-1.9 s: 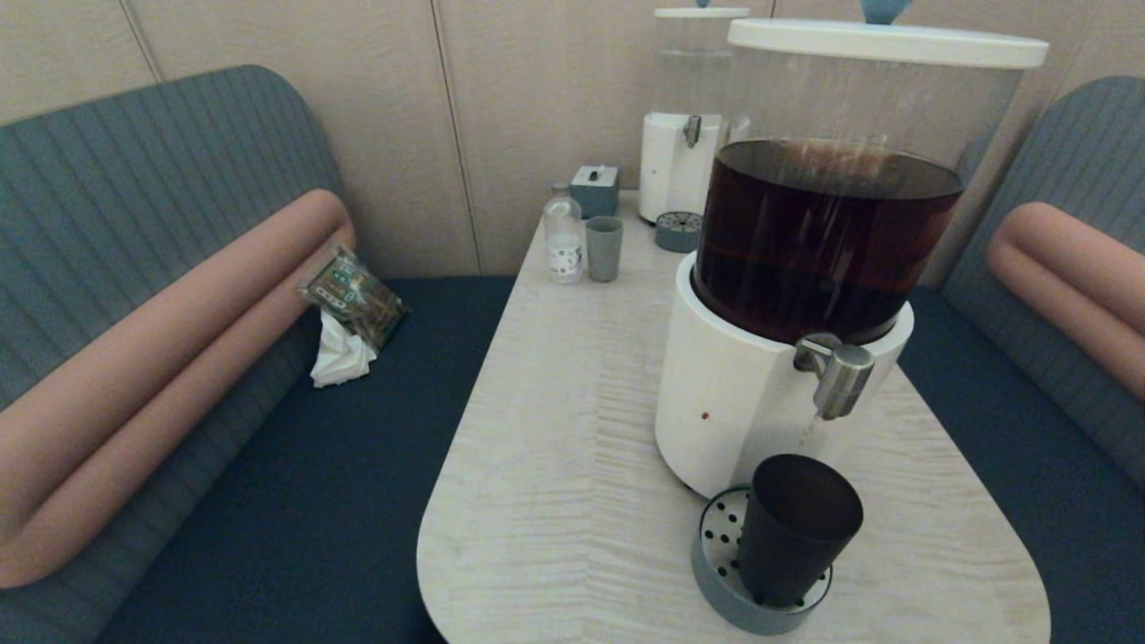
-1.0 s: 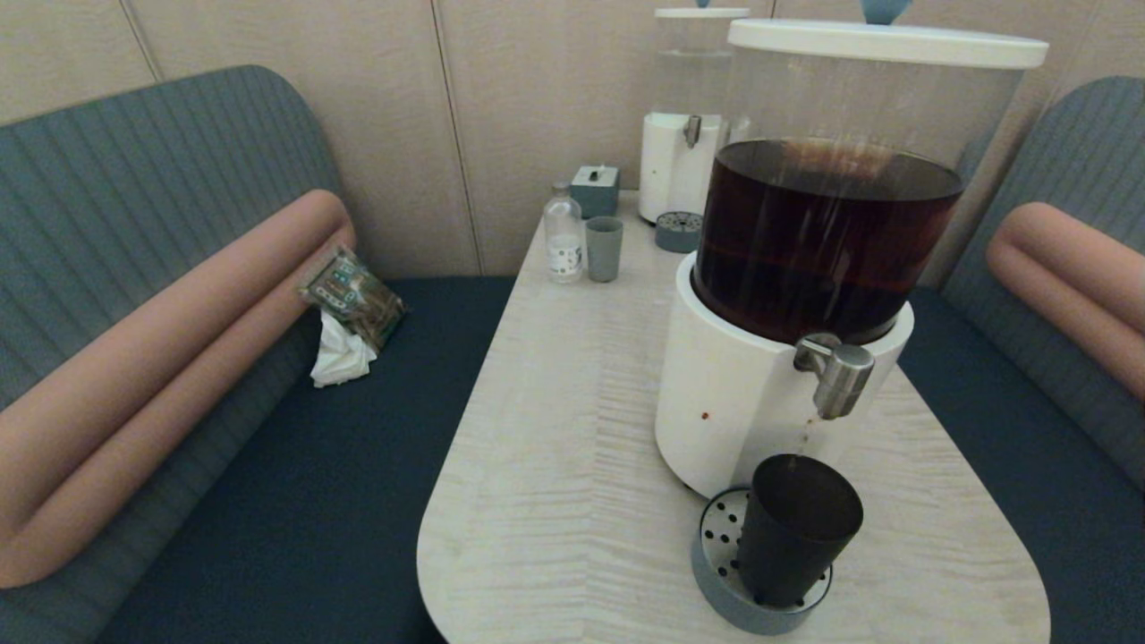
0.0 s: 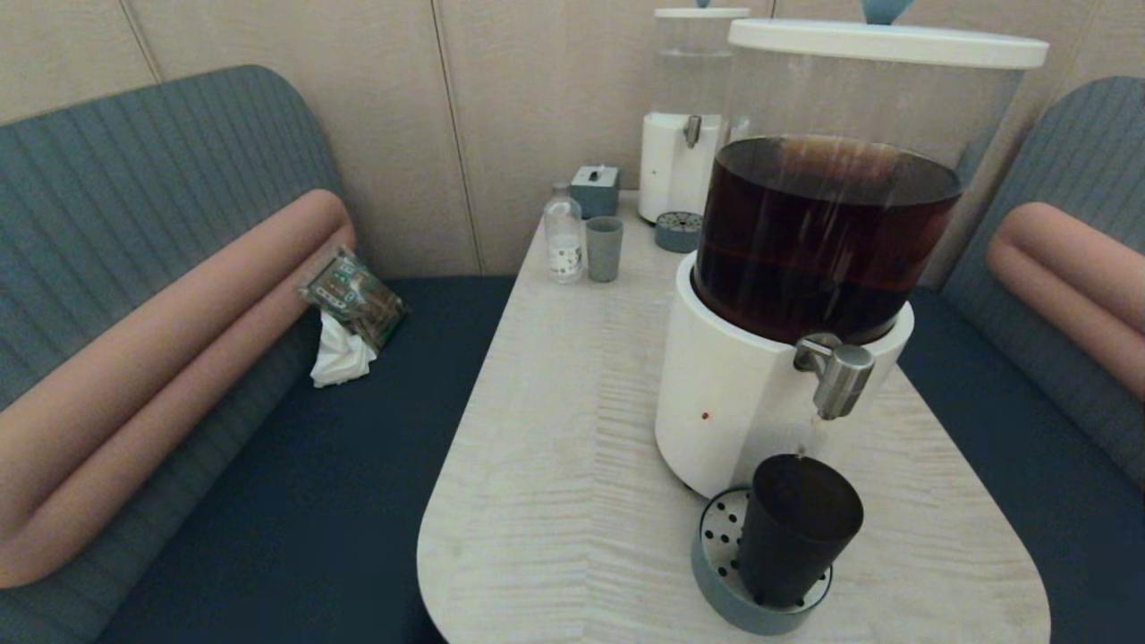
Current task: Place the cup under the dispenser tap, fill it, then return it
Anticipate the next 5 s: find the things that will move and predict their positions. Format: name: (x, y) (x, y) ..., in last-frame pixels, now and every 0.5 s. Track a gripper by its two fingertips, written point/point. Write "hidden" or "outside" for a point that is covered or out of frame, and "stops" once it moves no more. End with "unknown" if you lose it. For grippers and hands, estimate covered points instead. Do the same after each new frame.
left gripper: outside outside outside outside (125, 363)/(111, 349) (333, 331)/(326, 323) (519, 336)/(516, 330) (641, 344)/(638, 335) (733, 356)/(730, 347) (790, 364)/(787, 355) (822, 364)/(819, 355)

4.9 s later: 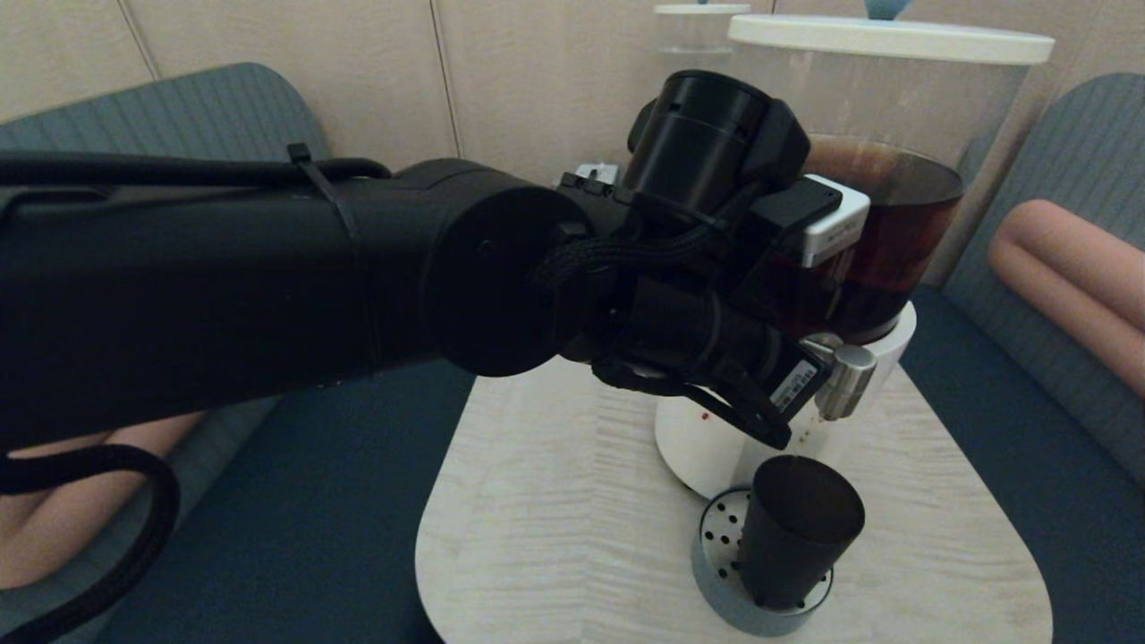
left gripper: (819, 365)/(816, 356) (830, 362)/(827, 353) (836, 347)/(832, 340) (836, 351)/(832, 343) (836, 355)/(832, 346) (815, 360)/(811, 351) (780, 367)/(776, 358) (820, 377)/(817, 368) (853, 385)/(849, 376) (865, 378)/(861, 369) (867, 377)/(863, 368)

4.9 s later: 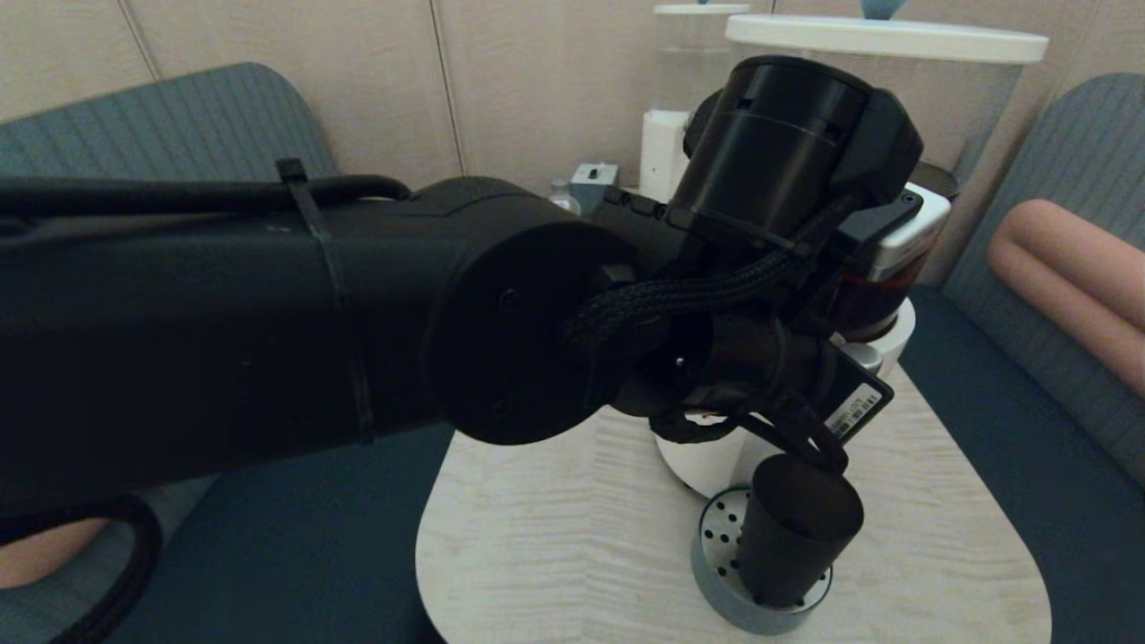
left gripper: (866, 379)/(862, 370) (868, 369)/(865, 361) (871, 360)/(867, 351) (872, 351)/(869, 342) (860, 350)/(857, 341) (848, 349)/(845, 340) (707, 354)/(703, 345) (501, 361)/(498, 352) (412, 371)/(407, 360) (430, 369)/(422, 358) (456, 420)/(449, 409)

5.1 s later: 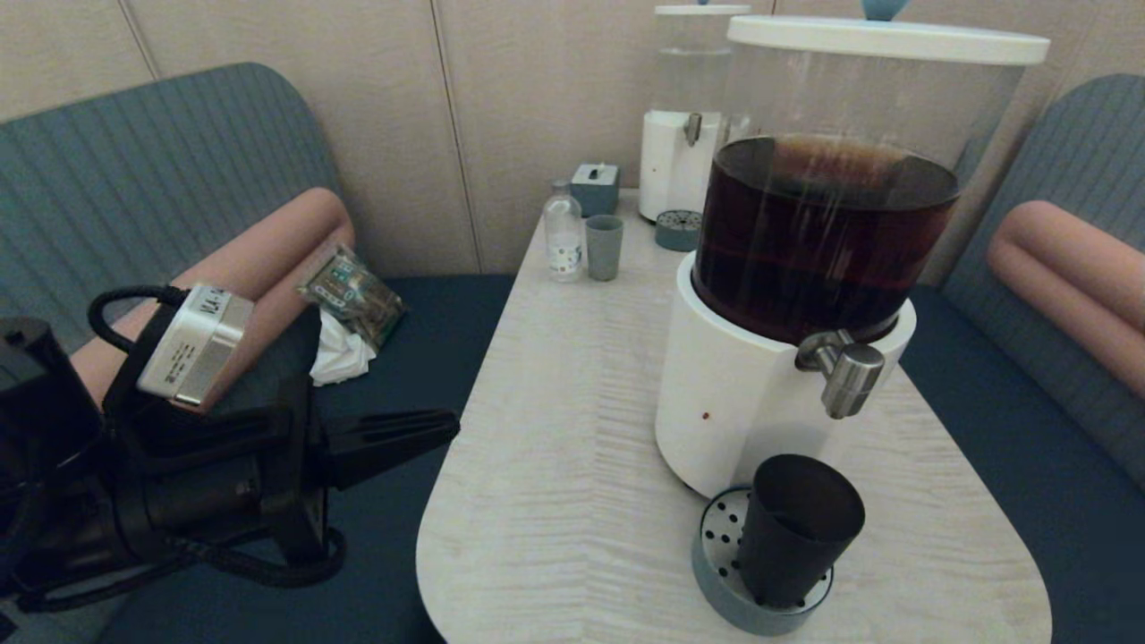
left gripper: (460, 428)/(453, 417) (496, 454)/(484, 421) (540, 491)/(521, 430) (589, 531)/(562, 441) (648, 552)/(618, 452) (708, 551)/(669, 446) (742, 564)/(696, 454) (763, 581)/(715, 466) (784, 592)/(734, 472) (799, 595)/(746, 476) (805, 582)/(753, 467)

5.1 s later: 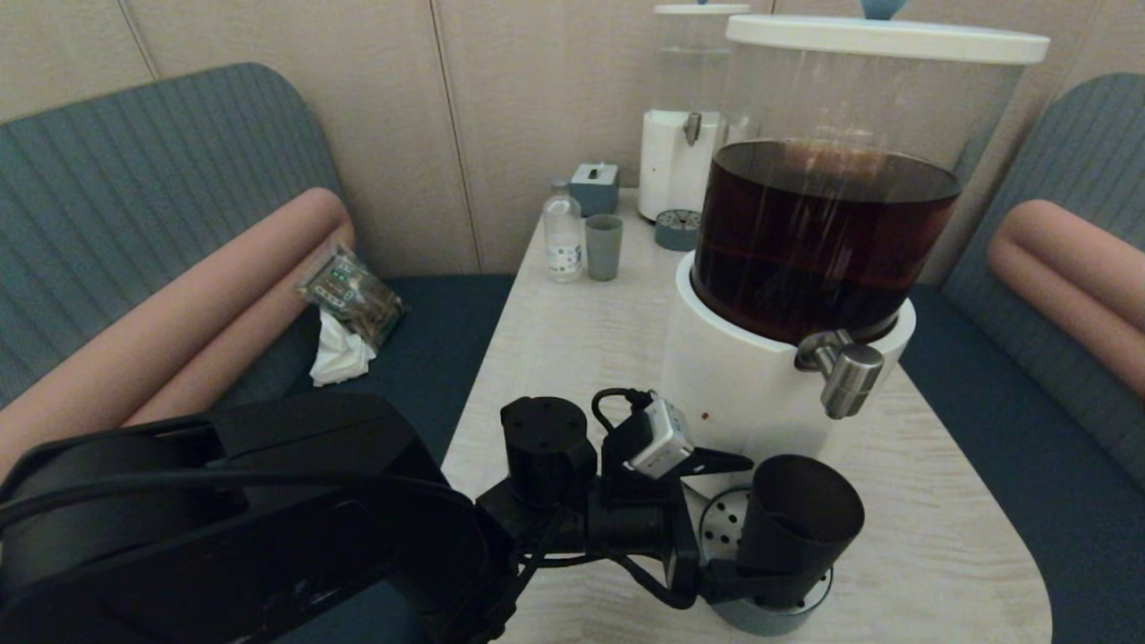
left gripper: (807, 578)/(755, 463) (807, 566)/(757, 455) (810, 565)/(760, 454) (815, 564)/(765, 453) (820, 563)/(769, 453) (828, 561)/(775, 451) (835, 556)/(780, 450) (843, 555)/(787, 450) stops

